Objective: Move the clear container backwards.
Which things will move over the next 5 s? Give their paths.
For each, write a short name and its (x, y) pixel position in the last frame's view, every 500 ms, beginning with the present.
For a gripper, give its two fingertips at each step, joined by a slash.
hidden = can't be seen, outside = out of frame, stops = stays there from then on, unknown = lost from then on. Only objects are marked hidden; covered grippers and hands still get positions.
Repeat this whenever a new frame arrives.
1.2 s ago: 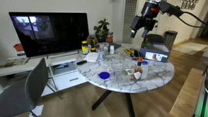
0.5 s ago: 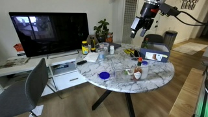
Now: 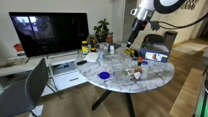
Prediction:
clear plastic container: (130, 70) (130, 70) (130, 70) (130, 70) (130, 70) (130, 70) (130, 70) (131, 69) (133, 64) (135, 58) (134, 56)
red-capped hot sauce bottle: (138, 70) (138, 70) (138, 70) (138, 70) (138, 70) (138, 70) (138, 70) (138, 69) (140, 66) (142, 58) (140, 56)
white bottle with blue cap: (144, 70) (144, 70) (144, 70) (144, 70) (144, 70) (144, 70) (144, 70) (144, 70) (146, 69) (148, 62) (145, 60)
small green and white packet: (128, 72) (128, 72) (128, 72) (128, 72) (128, 72) (128, 72) (128, 72) (129, 71) (129, 67) (132, 62) (132, 60)
gripper: (131, 44)/(128, 47) (123, 51)/(124, 56) (120, 52)/(122, 58) (118, 52)/(121, 57) (115, 54)/(118, 60) (114, 60)/(116, 64) (115, 64)/(116, 65) (116, 63)/(116, 63) (121, 57)/(121, 57) (124, 51)/(124, 51) (127, 48)/(127, 48)

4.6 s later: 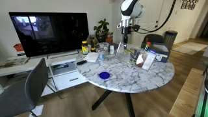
clear plastic container: (135, 56) (133, 56) (131, 55) (130, 54) (130, 52) (129, 50) (127, 50) (125, 50) (123, 51) stops
red-capped hot sauce bottle: (142, 56) (139, 56) (136, 55) (133, 54) (130, 52) (123, 49) (119, 49) (118, 49) (117, 50) stops
white bottle with blue cap: (149, 60) (145, 60) (140, 60) (136, 58) (131, 56) (123, 54) (118, 52) (117, 53) (116, 53) stops
small green and white packet: (133, 61) (131, 60) (130, 60) (130, 59) (132, 58) (129, 58) (125, 58) (123, 59) (122, 59) stops
gripper: (125, 50)/(125, 50) (127, 49)/(127, 49) (127, 49)/(127, 49) (129, 45)/(129, 45) (133, 45)/(132, 45) (133, 45)/(132, 45) (129, 45)/(129, 45) (130, 46)/(130, 46) (128, 47)/(128, 47) (129, 46)/(125, 45) (130, 39)/(123, 39)

